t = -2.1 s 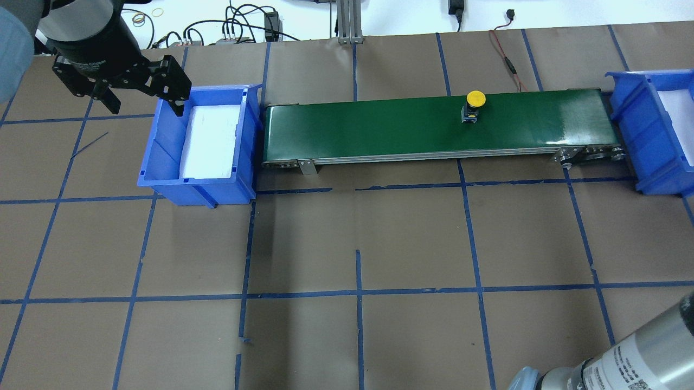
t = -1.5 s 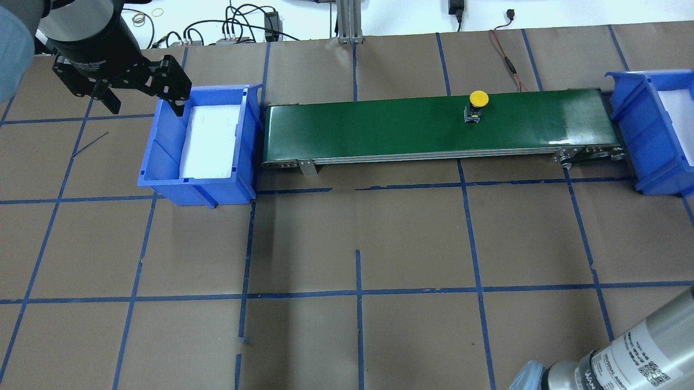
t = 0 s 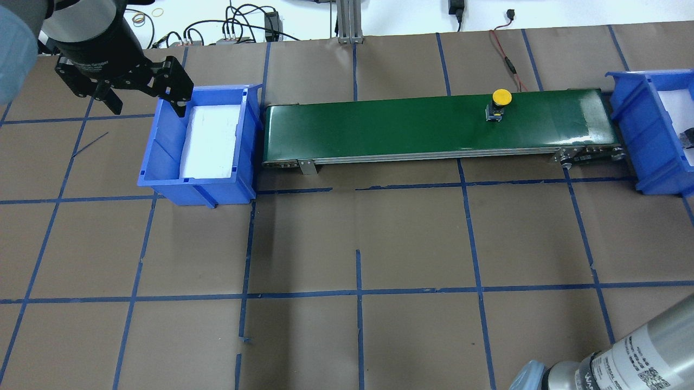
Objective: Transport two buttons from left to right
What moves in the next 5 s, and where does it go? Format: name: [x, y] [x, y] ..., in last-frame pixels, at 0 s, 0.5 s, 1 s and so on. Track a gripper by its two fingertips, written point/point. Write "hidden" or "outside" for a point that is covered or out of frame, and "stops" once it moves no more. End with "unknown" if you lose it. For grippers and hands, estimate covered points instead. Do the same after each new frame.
yellow push button: [499, 105] [505, 105] [509, 104] [516, 104] [524, 103] [528, 103] [532, 103] [552, 92] [577, 75] [615, 86] [656, 105]
robot's right gripper: outside outside/[674, 79] [591, 105]/[577, 71] [547, 103]/[537, 71] [539, 111]/[531, 79] [538, 116]/[530, 85] [541, 116]/[533, 87] [542, 111]/[538, 96] [572, 87]/[568, 72] [672, 83]/[668, 66] [687, 113]/[682, 97]

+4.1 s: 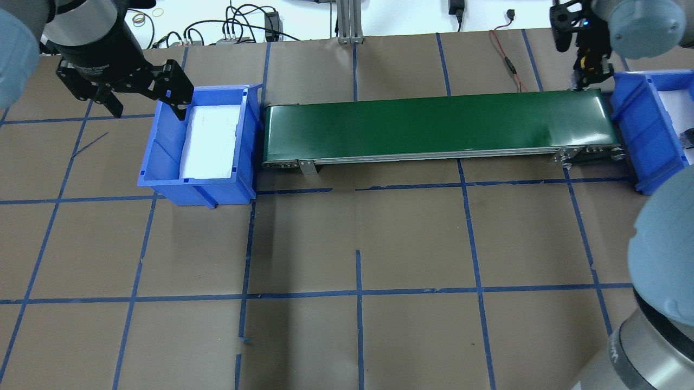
yellow push button: [583, 71] [625, 90] [666, 109] [684, 122] [684, 127] stops
robot's right gripper: [593, 81]/[589, 66] [689, 88]/[685, 72] [683, 119]/[678, 104] [677, 137]/[672, 122] [686, 142]/[674, 113] outside outside outside [681, 136]/outside [574, 113]/[600, 75] [495, 101]/[535, 70]

